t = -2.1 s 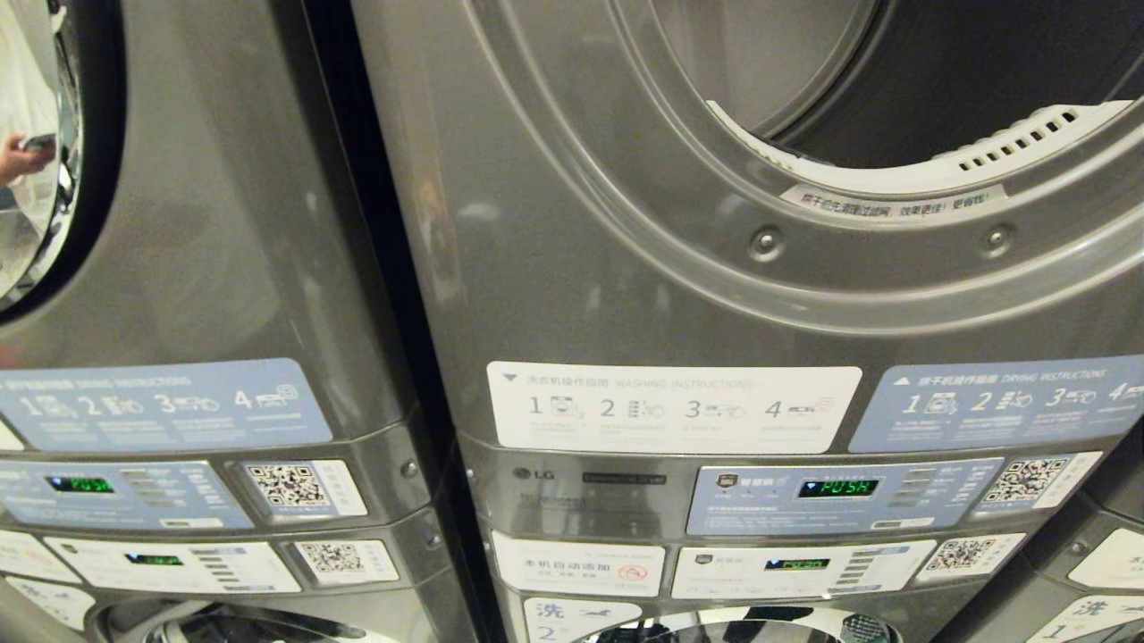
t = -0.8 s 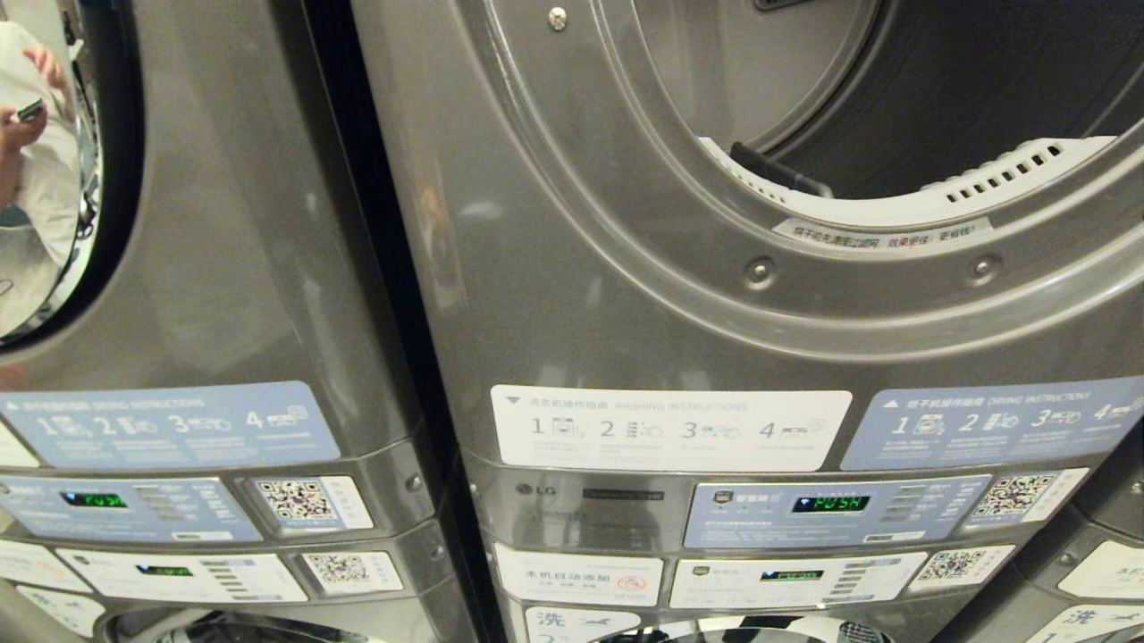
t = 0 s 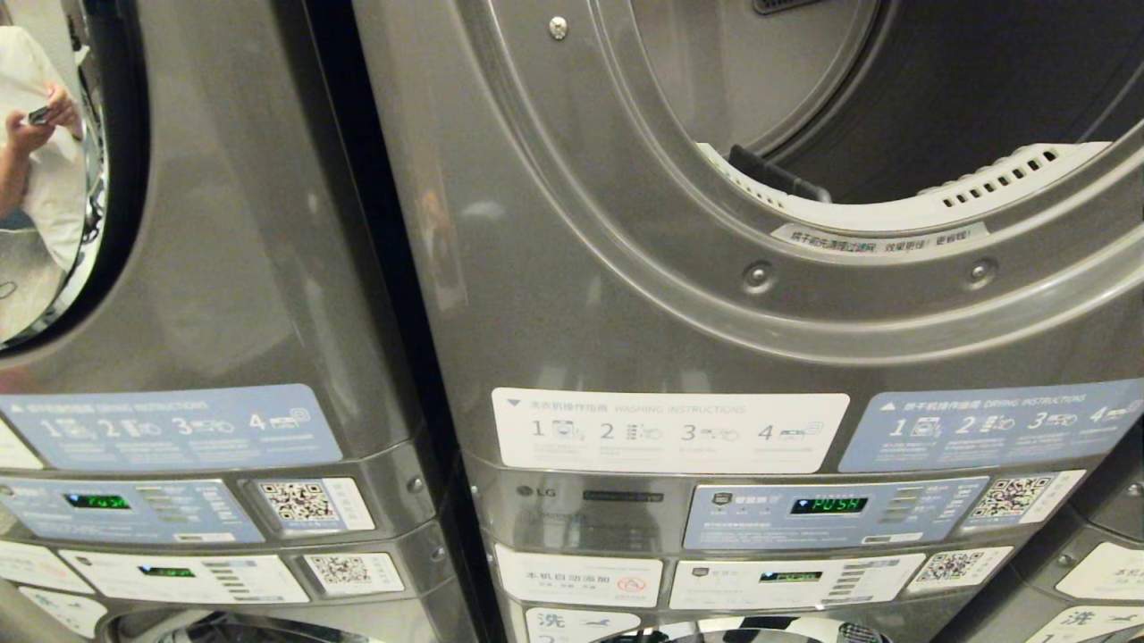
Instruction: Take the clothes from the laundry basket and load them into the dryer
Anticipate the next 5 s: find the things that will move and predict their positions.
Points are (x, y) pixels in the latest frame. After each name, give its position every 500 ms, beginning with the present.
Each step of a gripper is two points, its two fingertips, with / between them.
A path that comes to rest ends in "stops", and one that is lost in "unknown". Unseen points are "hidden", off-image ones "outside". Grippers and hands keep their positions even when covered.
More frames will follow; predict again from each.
black garment: hidden (1117, 616) (1092, 532) (1055, 405) (1014, 301) (961, 258) (927, 241) (919, 262) (912, 283) (908, 296) (907, 299)

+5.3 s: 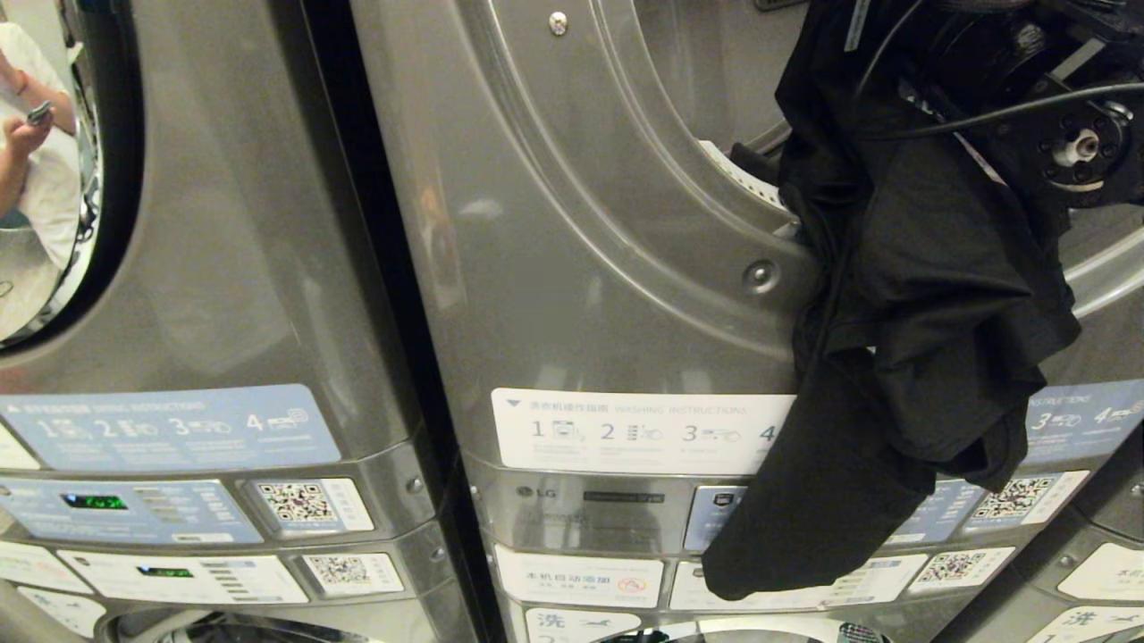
black garment: (906, 300) (905, 318) (904, 336) (903, 348) stops
right gripper: (806, 36)/(824, 25) (797, 36)/(840, 19) (789, 37)/(856, 13) (785, 24)/(870, 6) (790, 0)/(876, 0) outside outside outside outside (987, 522)/(1078, 433) (917, 467)/(1021, 407)

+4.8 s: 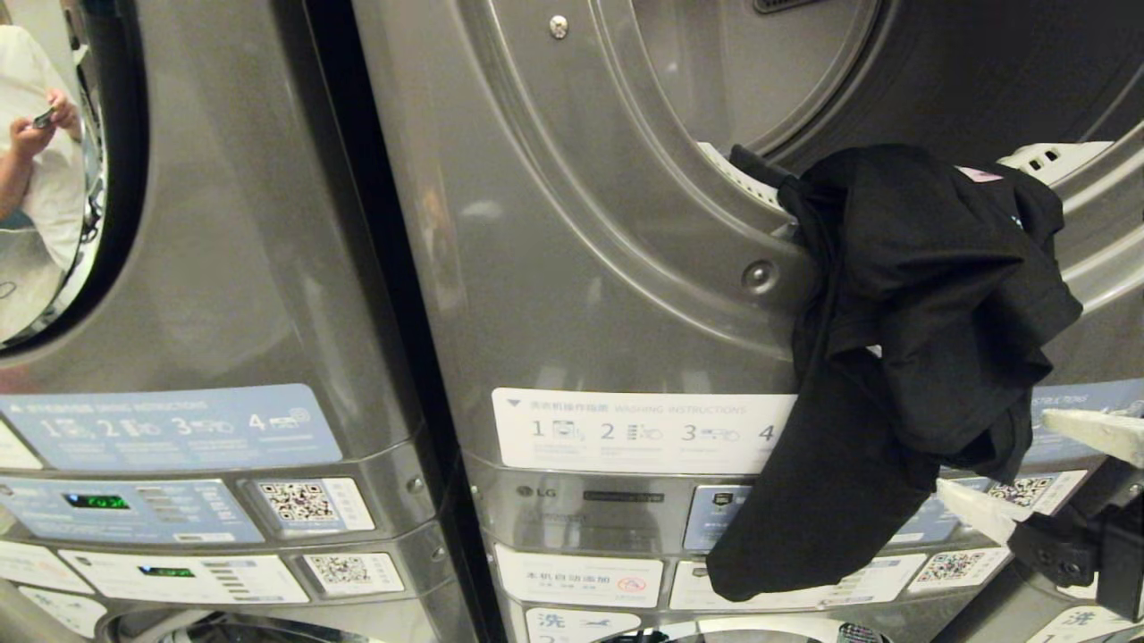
black garment: (899, 347) (899, 346) (899, 343) (915, 320) (909, 276) (893, 222) (894, 208) (902, 221) (903, 241) (903, 257) (903, 257)
right gripper: (935, 488)/(1042, 416) (893, 438)/(991, 395) (915, 423)/(947, 404) (959, 220)/(978, 204) (913, 109)/(928, 96) (821, 44)/(838, 33) (810, 31)/(826, 19) (806, 53)/(824, 39) (813, 49)/(864, 27) (840, 60)/(939, 20) (878, 81)/(994, 28)

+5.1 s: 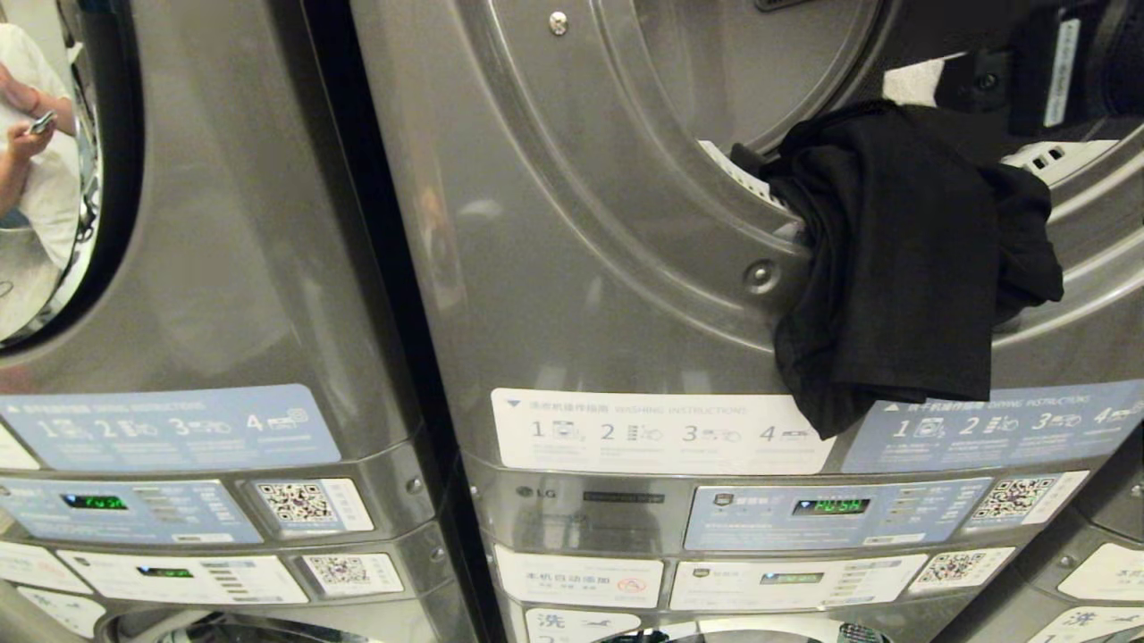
black garment: (903, 257) (903, 257) (903, 257) (903, 257) (902, 257) (899, 257) (892, 260) (901, 260) (904, 201) (896, 120) (846, 136)
right gripper: (883, 84)/(1001, 29) (958, 228)/(1087, 166) (977, 353)/(1098, 287) (895, 356)/(1005, 299) (836, 340)/(942, 290) (810, 328)/(906, 286) (839, 316)/(879, 296) (899, 302)/(915, 290) (924, 161)/(939, 154) (875, 11)/(891, 7) (788, 72)/(804, 59)

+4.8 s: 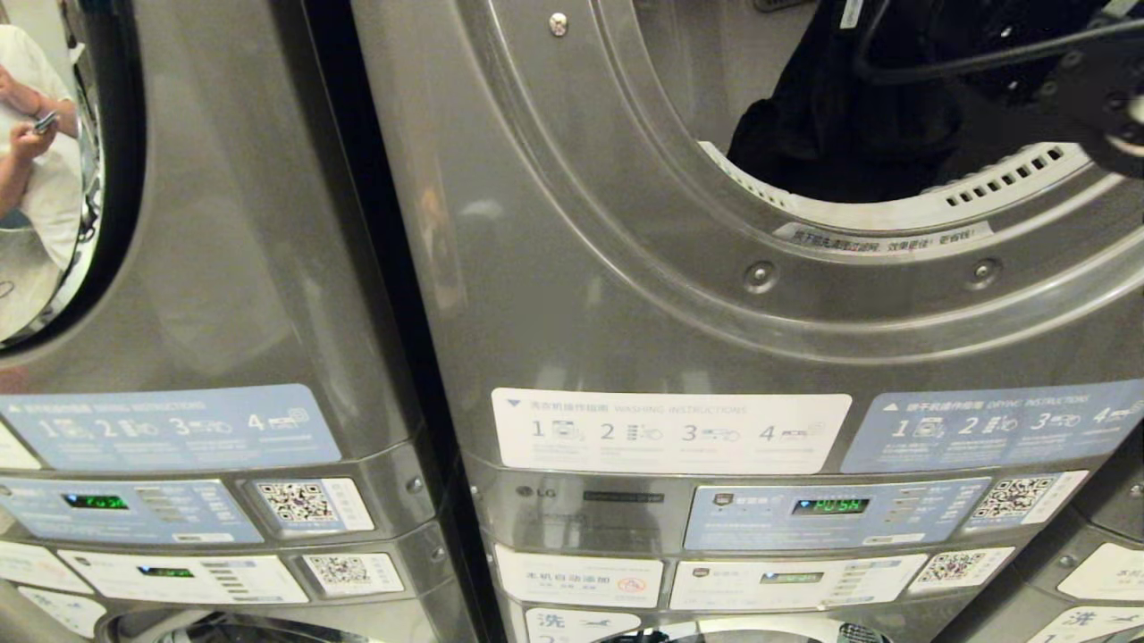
black garment: (862, 118) (825, 161) (817, 164) (815, 164) (813, 164) (813, 164) (813, 164) (813, 164) (813, 164) (813, 164) (801, 155)
right gripper: (810, 32)/(826, 20) (759, 125)/(778, 112) (753, 125)/(813, 104) (794, 109)/(876, 73) (836, 93)/(939, 43) (947, 230)/(1032, 173) (1069, 391)/(1131, 328) outside outside outside outside

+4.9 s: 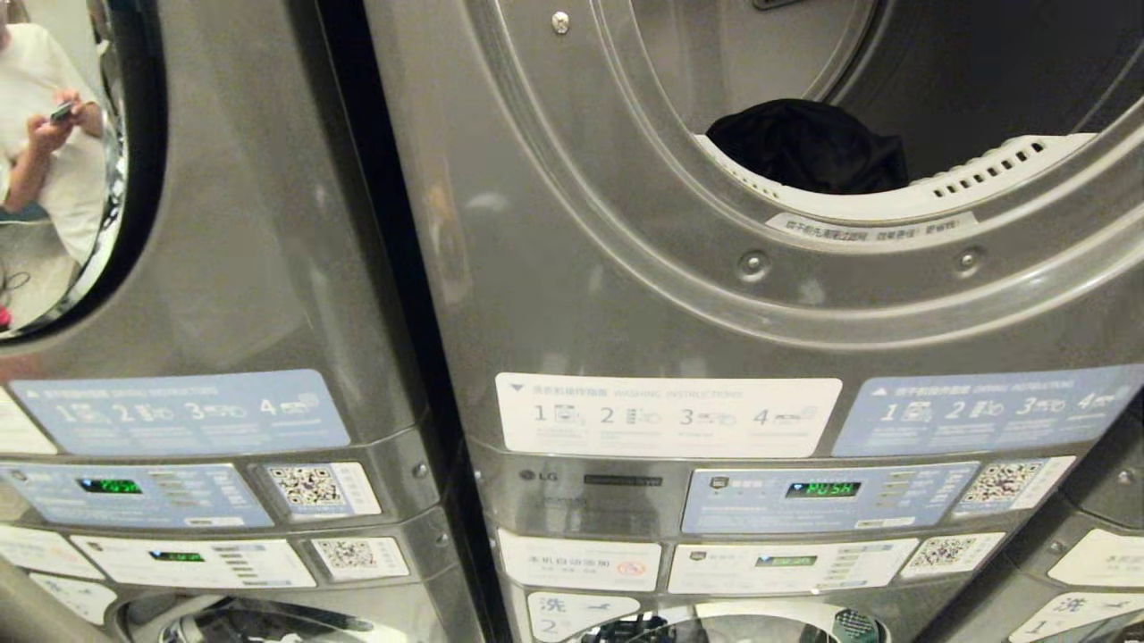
black garment: (806, 157) (771, 142) (749, 132) (741, 127) (716, 127) (662, 128) (603, 129) (540, 131) (479, 132) (453, 132) (461, 157)

